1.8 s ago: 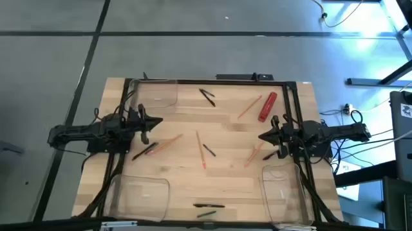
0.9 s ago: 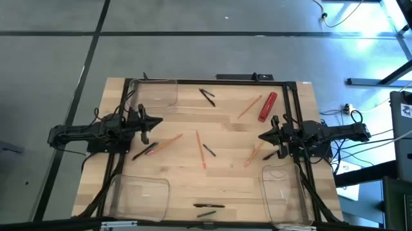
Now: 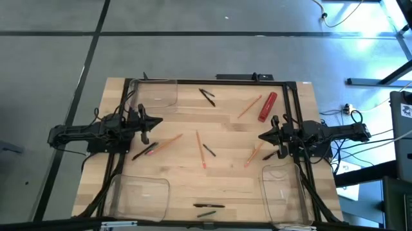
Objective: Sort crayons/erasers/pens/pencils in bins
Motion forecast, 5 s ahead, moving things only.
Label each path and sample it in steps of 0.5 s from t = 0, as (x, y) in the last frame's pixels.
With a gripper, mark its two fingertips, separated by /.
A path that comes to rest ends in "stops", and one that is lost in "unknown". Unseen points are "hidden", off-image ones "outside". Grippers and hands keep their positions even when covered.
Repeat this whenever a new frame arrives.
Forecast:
robot's left gripper: (163, 120)/(163, 120) (163, 119)/(163, 119) (158, 113)/(158, 113) (171, 114)/(171, 114) (162, 128)/(162, 128) (162, 141)/(162, 141) (160, 148)/(160, 148) (161, 147)/(161, 147) (161, 146)/(161, 146) (159, 148)/(160, 151) (153, 151)/(156, 156)
robot's right gripper: (258, 137)/(258, 137) (259, 137)/(258, 137) (260, 136)/(260, 135) (268, 129)/(268, 128) (255, 125)/(255, 124) (244, 127)/(244, 126) (245, 127)/(245, 127) (247, 133)/(246, 132) stops

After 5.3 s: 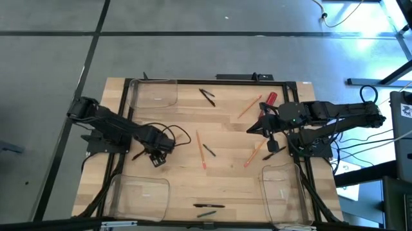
orange pencil: (165, 144) (165, 144) (165, 144) (166, 144) (167, 145) (172, 145) (180, 141) (184, 128) (177, 103) (162, 93) (153, 91)
robot's left gripper: (152, 150)/(155, 156) (150, 151)/(153, 157) (149, 153)/(152, 157) (151, 155)/(151, 155) (151, 155)/(151, 155) (157, 156)/(157, 156) (163, 151)/(164, 152) (165, 139)/(166, 140) (157, 114)/(157, 115) (145, 99)/(145, 99) (138, 105)/(138, 105)
robot's right gripper: (247, 133)/(246, 132) (246, 133)/(246, 132) (246, 133)/(246, 132) (246, 133)/(246, 132) (246, 133)/(246, 132) (246, 133)/(246, 132) (246, 133)/(246, 132) (246, 133)/(246, 132) (246, 133)/(246, 132) (242, 122)/(242, 122) (243, 108)/(244, 107)

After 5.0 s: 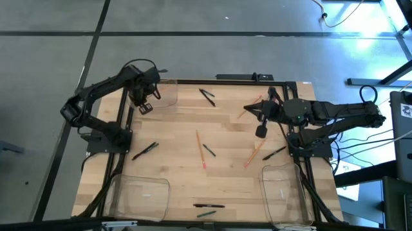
orange pencil: (153, 91) (154, 94) (154, 94) (154, 95) (156, 99) (159, 104) stops
robot's left gripper: (138, 105)/(138, 105) (141, 105)/(141, 105) (140, 106)/(141, 106) (141, 107)/(142, 107) (143, 106)/(144, 109) (145, 102)/(147, 104) (156, 111)/(158, 113) (165, 132)/(165, 136) (166, 143)/(166, 147) (164, 147)/(164, 150) (164, 147)/(163, 150)
robot's right gripper: (243, 108)/(244, 107) (243, 108)/(244, 107) (243, 108)/(244, 107) (244, 108)/(244, 108) (244, 108)/(244, 108) (243, 109)/(243, 109) (242, 126)/(242, 126) (241, 137)/(241, 136) (230, 142)/(230, 141) (217, 151)/(217, 148) (213, 146)/(216, 142)

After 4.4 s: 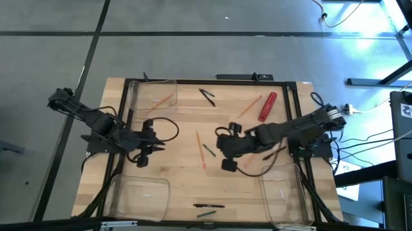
robot's right gripper: (219, 148)/(219, 147) (213, 148)/(216, 143) (213, 147)/(216, 143) (211, 147)/(215, 144) (209, 150)/(212, 147) (209, 152)/(212, 148) (211, 151)/(213, 149) (212, 151)/(213, 150) (213, 150)/(214, 149) (217, 144)/(218, 144) (234, 145)/(234, 145)

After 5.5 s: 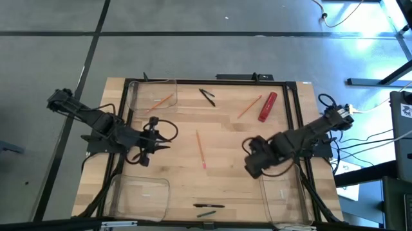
robot's left gripper: (171, 143)/(170, 147) (173, 139)/(172, 143) (173, 139)/(172, 143) (172, 143)/(171, 147) (172, 143)/(171, 147) (172, 143)/(171, 147) (165, 141)/(165, 144) (151, 139)/(153, 141) (145, 140)/(148, 142) (144, 147)/(146, 149) (143, 147)/(145, 149)
robot's right gripper: (265, 165)/(265, 164) (286, 184)/(287, 184) (277, 193)/(279, 193) (276, 191)/(277, 191) (274, 191)/(278, 189) (272, 190)/(277, 188) (267, 181)/(272, 178) (244, 160)/(248, 155) (228, 156)/(230, 151) (218, 158)/(219, 153) (218, 158)/(219, 152)

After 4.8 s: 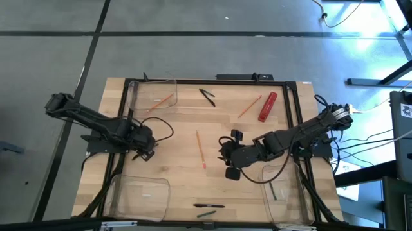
black pen: (144, 151) (144, 151) (144, 151) (144, 151) (145, 151) (149, 150) (154, 146) (158, 142) hidden hidden hidden
robot's left gripper: (143, 149)/(145, 151) (148, 146)/(150, 148) (149, 145)/(151, 147) (149, 145)/(151, 147) (151, 145)/(152, 146) (153, 143)/(154, 143) (162, 140)/(162, 140) (169, 140)/(169, 140) (166, 150)/(167, 151) (157, 174)/(157, 175) (153, 187)/(153, 187)

